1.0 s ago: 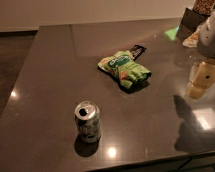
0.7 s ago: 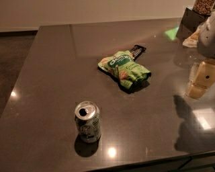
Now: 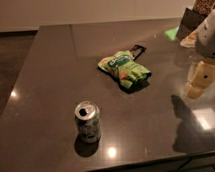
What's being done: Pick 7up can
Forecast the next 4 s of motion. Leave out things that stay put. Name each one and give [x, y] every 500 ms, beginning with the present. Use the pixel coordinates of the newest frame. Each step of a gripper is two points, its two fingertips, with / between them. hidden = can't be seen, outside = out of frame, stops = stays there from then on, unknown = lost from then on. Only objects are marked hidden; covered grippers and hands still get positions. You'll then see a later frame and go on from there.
7up soda can: [88, 122] [88, 122] [88, 122] [88, 122] [88, 122] [88, 122] [88, 122] [88, 118] [90, 109]
robot gripper: [187, 97]/[181, 44] [163, 114]/[155, 57] [139, 131]/[129, 71] [123, 136]/[114, 75] [107, 141]/[98, 80] [97, 146]/[87, 84] [88, 147]/[79, 90] [82, 133]/[76, 98] [82, 121]/[78, 92]

